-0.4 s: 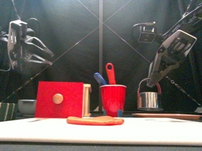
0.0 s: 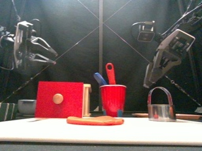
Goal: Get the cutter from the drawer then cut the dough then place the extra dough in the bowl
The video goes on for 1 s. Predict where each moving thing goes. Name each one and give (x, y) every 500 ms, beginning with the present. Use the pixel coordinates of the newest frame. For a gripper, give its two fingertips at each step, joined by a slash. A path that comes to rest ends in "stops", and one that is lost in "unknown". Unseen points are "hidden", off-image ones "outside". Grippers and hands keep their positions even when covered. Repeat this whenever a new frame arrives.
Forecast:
left gripper: (57, 55)/(56, 63) (66, 60)/(65, 61) (69, 81)/(67, 82)
right gripper: (148, 88)/(144, 86) (102, 63)/(100, 61) (73, 84)/(70, 82)

